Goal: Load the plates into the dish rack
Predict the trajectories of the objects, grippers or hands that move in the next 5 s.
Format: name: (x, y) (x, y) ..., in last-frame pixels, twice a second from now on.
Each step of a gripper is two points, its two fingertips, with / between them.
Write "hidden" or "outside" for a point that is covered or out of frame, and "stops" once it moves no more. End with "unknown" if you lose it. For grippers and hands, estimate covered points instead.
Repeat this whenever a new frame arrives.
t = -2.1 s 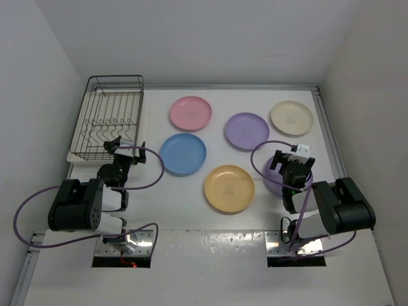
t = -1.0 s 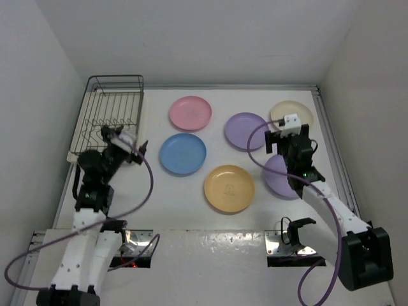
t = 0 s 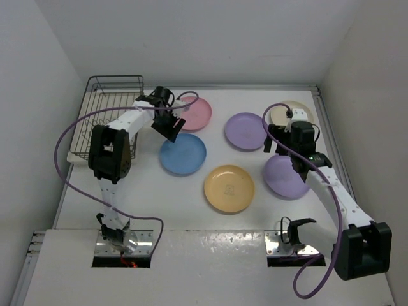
blue plate: (183, 154) (183, 152) (164, 129) (73, 88) (60, 106) (73, 115) (83, 120) (87, 124) stops
cream plate: (292, 118) (292, 118) (292, 118) (292, 118) (292, 118) (292, 118) (292, 118) (292, 118) (293, 115) (295, 106) (252, 106)
robot's left gripper: (164, 134)/(174, 142) (168, 146)/(168, 146) (160, 113)/(160, 113) (33, 91)/(33, 91) (40, 105)/(40, 105) (58, 108)/(58, 108) (65, 116)/(68, 116) (62, 111)/(84, 115) (63, 97)/(89, 104) (80, 98)/(105, 107) (148, 97)/(162, 109)
robot's right gripper: (265, 142)/(288, 142) (262, 144)/(285, 144) (260, 140)/(283, 140) (246, 130)/(269, 128) (228, 134)/(250, 126) (230, 134)/(252, 126) (231, 134)/(253, 126) (275, 114)/(295, 125) (303, 121)/(312, 135) (312, 122)/(313, 122) (243, 69)/(244, 69)

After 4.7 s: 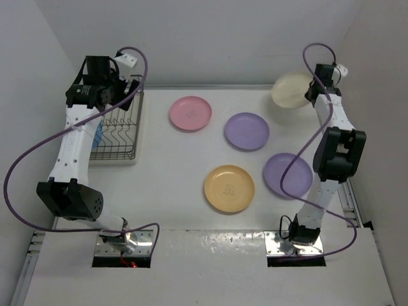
cream plate: (293, 90) (225, 117) (178, 137) (151, 116) hidden hidden (88, 119) (92, 124) stops
purple plate: (247, 131) (247, 131) (247, 131) (247, 131) (247, 131) (247, 131) (247, 131) (247, 131) (247, 129) (249, 123) (208, 128)
robot's left gripper: (106, 90)/(128, 101) (158, 103)/(169, 113) (155, 119)/(162, 125) (152, 123)/(152, 123) (71, 90)/(71, 90) (66, 113)/(66, 113) (72, 120)/(72, 120) (72, 125)/(91, 126) (73, 91)/(99, 93) (111, 102)/(132, 109) (153, 112)/(166, 121)
robot's right gripper: (314, 98)/(315, 99) (205, 102)/(206, 102) (198, 122)/(198, 122) (189, 123)/(203, 115) (196, 120)/(215, 112) (193, 109)/(213, 102) (194, 111)/(213, 104) (207, 107)/(227, 106) (264, 126)/(278, 134) (271, 130)/(271, 130) (218, 116)/(218, 116)

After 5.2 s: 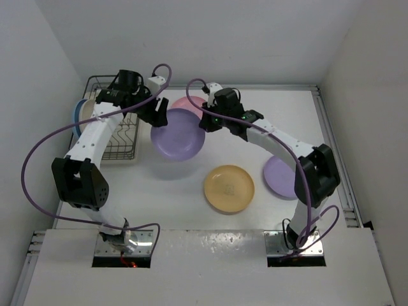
purple plate: (178, 135) (160, 126) hidden (96, 117) (100, 123) stops
pink plate: (191, 113) (191, 113) (191, 113) (191, 113) (191, 113) (191, 113) (191, 113) (191, 113) (188, 108) (159, 91) (109, 101)
robot's left gripper: (157, 117)/(167, 124) (147, 120)/(148, 120) (78, 95)/(79, 95) (79, 111)/(80, 111) (83, 118)/(89, 120) (84, 83)/(106, 88) (164, 99)/(179, 104) (169, 115)/(180, 117) (175, 112)/(175, 112) (134, 60)/(134, 60) (88, 85)/(88, 85)
robot's right gripper: (201, 124)/(202, 124) (188, 126)/(206, 120) (200, 129)/(221, 124) (211, 130)/(232, 126) (213, 128)/(234, 125) (214, 127)/(235, 124) (228, 123)/(250, 122) (237, 122)/(261, 123) (237, 122)/(260, 123) (234, 120)/(257, 120) (229, 123)/(252, 121)

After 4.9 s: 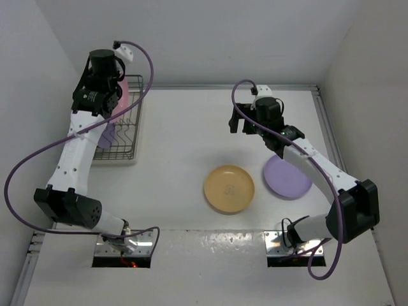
pink plate: (113, 98) (100, 112) (100, 112) (108, 115) (114, 122) stops
purple plate: (288, 175) (288, 175) (288, 175) (288, 175) (288, 175) (288, 175) (288, 175) (288, 175) (293, 180) (280, 167) (202, 70)
robot's left gripper: (88, 76)/(88, 76) (89, 96)/(89, 96) (88, 94)/(88, 94) (98, 98)/(98, 98) (105, 109)/(107, 110) (95, 89)/(112, 102) (194, 78)/(209, 97) (265, 149)/(273, 162) (270, 172)/(275, 177) (269, 156)/(269, 156) (175, 51)/(175, 51)
robot's right gripper: (230, 122)/(253, 121) (229, 123)/(251, 122) (230, 125)/(252, 124) (230, 125)/(252, 124) (232, 125)/(254, 124) (240, 120)/(262, 121) (277, 115)/(299, 127) (309, 134)/(332, 151) (313, 146)/(339, 161) (307, 145)/(332, 159) (267, 122)/(292, 127)

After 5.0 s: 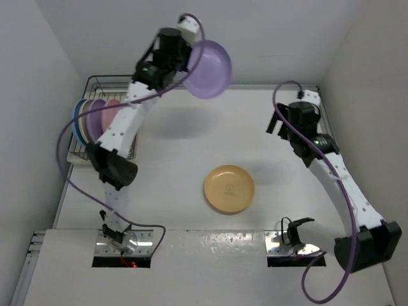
purple plate: (207, 69) (119, 84) (72, 94) (85, 102) (98, 109) (105, 115) (108, 117) (107, 115) (109, 122) stops
robot's left gripper: (186, 56)/(186, 56) (36, 60)/(36, 60) (52, 82)/(52, 82) (68, 87)/(68, 87) (90, 92)/(90, 92) (84, 98)/(84, 98) (97, 103)/(97, 103) (96, 97)/(96, 97) (99, 105)/(99, 105) (97, 103)/(98, 104) (93, 99)/(105, 109)
robot's right gripper: (272, 124)/(296, 130) (226, 108)/(249, 108) (223, 112)/(246, 111) (230, 114)/(254, 114) (232, 115)/(256, 116) (234, 115)/(258, 115) (237, 115)/(261, 116) (238, 115)/(263, 116) stops

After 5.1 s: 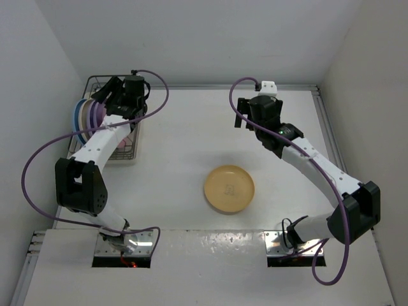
yellow plate: (229, 189) (229, 189) (229, 189) (225, 179) (201, 133) (94, 74) (110, 92) (117, 107) (117, 113) (115, 115) (115, 119)
robot's left gripper: (93, 96)/(105, 106) (98, 65)/(120, 76) (200, 156)/(209, 170) (214, 176)/(216, 179) (185, 117)/(185, 117) (72, 70)/(72, 70) (98, 83)/(98, 83) (113, 92)/(113, 92) (112, 96)/(112, 96) (95, 106)/(95, 106) (96, 113)/(105, 118)
robot's right gripper: (240, 116)/(265, 117) (242, 116)/(266, 118) (262, 125)/(285, 133) (271, 135)/(295, 144) (267, 129)/(291, 137) (253, 118)/(276, 125) (251, 116)/(274, 123) (252, 116)/(275, 123) (255, 117)/(278, 124) (258, 115)/(281, 122) (258, 117)/(282, 124)

